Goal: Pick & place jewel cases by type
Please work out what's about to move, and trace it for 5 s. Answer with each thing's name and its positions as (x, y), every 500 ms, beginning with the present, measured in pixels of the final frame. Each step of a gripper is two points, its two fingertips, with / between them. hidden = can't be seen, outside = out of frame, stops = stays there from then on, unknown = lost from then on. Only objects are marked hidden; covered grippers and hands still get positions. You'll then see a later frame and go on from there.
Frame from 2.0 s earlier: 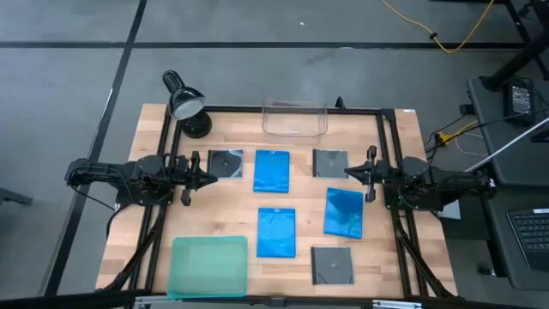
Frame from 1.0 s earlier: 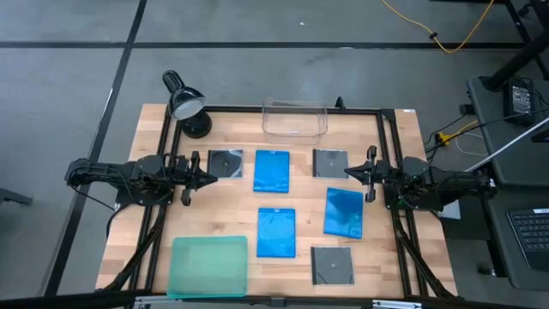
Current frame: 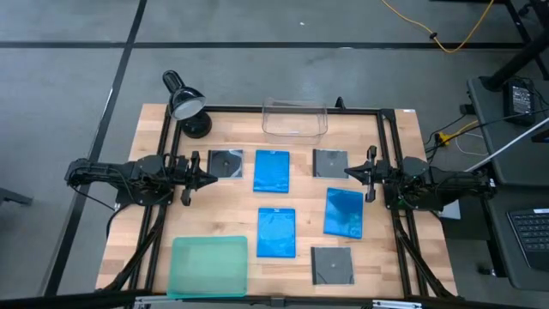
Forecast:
robot's left gripper: (218, 180)/(218, 181) (218, 180)/(218, 181) (218, 180)/(218, 181) (218, 180)/(218, 181) (218, 180)/(218, 181) (219, 171)/(219, 171) (217, 161)/(217, 161) (216, 157)/(216, 157) (217, 164)/(217, 165) (222, 162)/(221, 162) (258, 210)/(258, 211)
robot's right gripper: (344, 171)/(344, 170) (344, 171)/(344, 170) (344, 171)/(344, 170) (344, 171)/(344, 170) (345, 169)/(345, 169) (346, 165)/(346, 164) (346, 165)/(346, 165) (346, 167)/(346, 166) (348, 168)/(348, 168) (350, 170)/(350, 170) (340, 204)/(340, 203)

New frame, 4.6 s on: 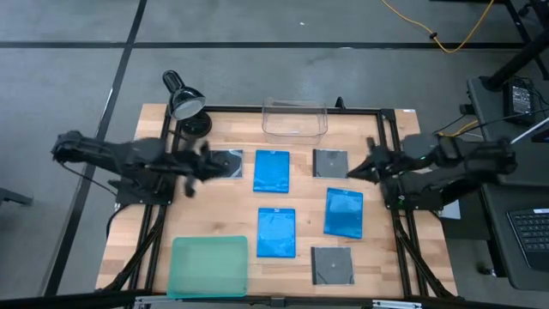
robot's left gripper: (234, 174)/(234, 175) (259, 213)/(260, 214) (259, 219)/(260, 221) (258, 219)/(260, 222) (250, 218)/(253, 224) (246, 217)/(251, 223) (256, 216)/(263, 219) (259, 207)/(266, 210) (258, 213)/(264, 217) (256, 222)/(262, 225) (252, 222)/(260, 226)
robot's right gripper: (346, 178)/(346, 178) (340, 206)/(340, 205) (337, 221)/(337, 220) (336, 219)/(336, 219) (332, 216)/(332, 216) (321, 221)/(321, 221) (318, 221)/(318, 221) (319, 222)/(319, 222) (311, 220)/(311, 220) (306, 226)/(306, 226) (300, 231)/(300, 230)

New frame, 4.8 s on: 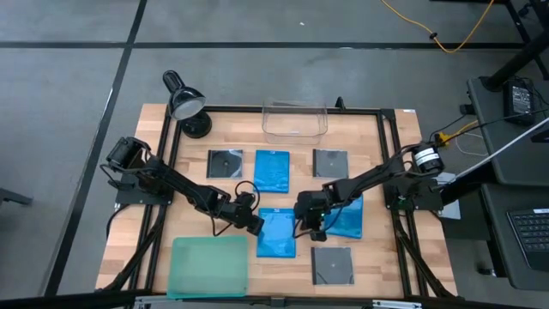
blue plastic disc case: (276, 232) (279, 234) (279, 231) (277, 225) (275, 220) (263, 195) (241, 179) (241, 172) (250, 182) (232, 171) (222, 177)
robot's left gripper: (253, 224)/(260, 227) (256, 225)/(263, 229) (267, 228)/(274, 231) (274, 224)/(279, 226) (272, 221)/(273, 221) (257, 189)/(257, 190) (236, 178)/(236, 179) (232, 172)/(232, 172) (243, 185)/(243, 185) (230, 171)/(231, 172) (222, 180)/(223, 181)
robot's right gripper: (302, 230)/(302, 230) (301, 230)/(301, 230) (301, 229)/(301, 229) (300, 227)/(300, 227) (302, 224)/(302, 224) (301, 192)/(301, 192) (310, 176)/(310, 175) (310, 175)/(310, 175) (309, 171)/(309, 171) (310, 171)/(310, 171) (311, 178)/(311, 177)

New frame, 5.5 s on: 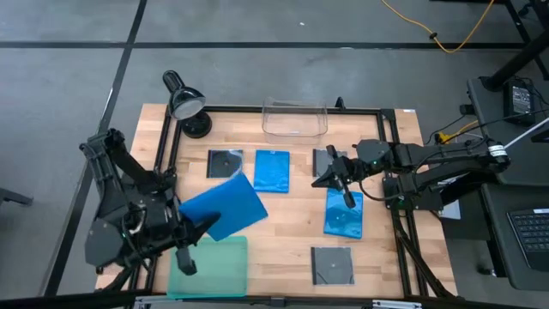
blue plastic disc case: (223, 209) (226, 238) (190, 247) (197, 253) (205, 259) (206, 262) (206, 265) (207, 268) stops
robot's left gripper: (220, 213)/(220, 214) (215, 235)/(214, 235) (190, 243)/(189, 243) (206, 252)/(206, 252) (207, 256)/(207, 256) (206, 261)/(206, 261) (207, 259)/(206, 261) (209, 258)/(206, 266) (207, 244)/(204, 256) (232, 209)/(234, 222) (252, 179)/(258, 190)

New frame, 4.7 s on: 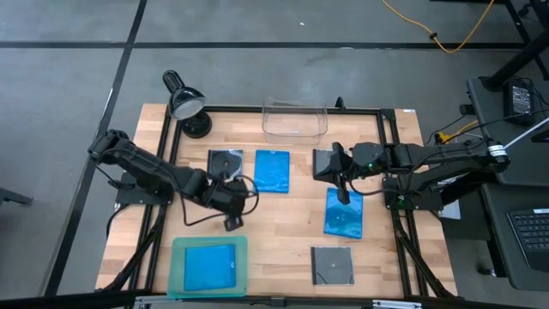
robot's left gripper: (239, 196)/(243, 208) (259, 167)/(267, 175) (260, 153)/(269, 159) (261, 153)/(270, 159) (255, 158)/(264, 163) (253, 161)/(261, 166) (257, 167)/(265, 171) (260, 170)/(268, 173) (263, 169)/(271, 173) stops
robot's right gripper: (315, 179)/(315, 178) (309, 181)/(309, 181) (307, 175)/(307, 174) (304, 168)/(304, 167) (302, 168)/(302, 168) (300, 172)/(300, 171) (297, 173)/(297, 173) (296, 172)/(296, 172) (299, 174)/(299, 173) stops

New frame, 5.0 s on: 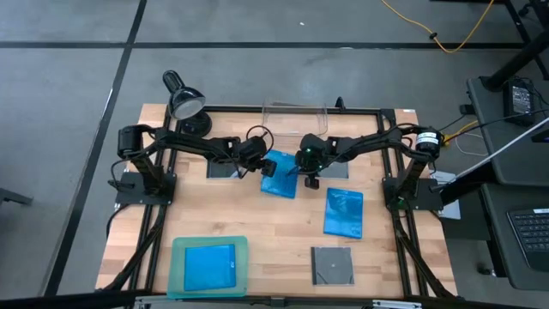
blue plastic disc case: (280, 173) (284, 171) (282, 172) (280, 173) (281, 155) (272, 153) (262, 164) (252, 153) (243, 142) (251, 150) (259, 160)
robot's left gripper: (267, 168)/(275, 171) (276, 166)/(284, 169) (269, 166)/(275, 169) (272, 167)/(273, 168) (266, 153)/(267, 154) (255, 152)/(255, 154) (240, 163)/(241, 165) (217, 163)/(217, 165) (210, 141)/(211, 143) (232, 158)/(233, 160) (238, 166)/(239, 167)
robot's right gripper: (298, 176)/(298, 176) (297, 176)/(297, 176) (297, 177)/(297, 176) (299, 176)/(299, 175) (308, 154)/(308, 153) (316, 145)/(316, 145) (312, 153)/(312, 153) (311, 164)/(311, 164) stops

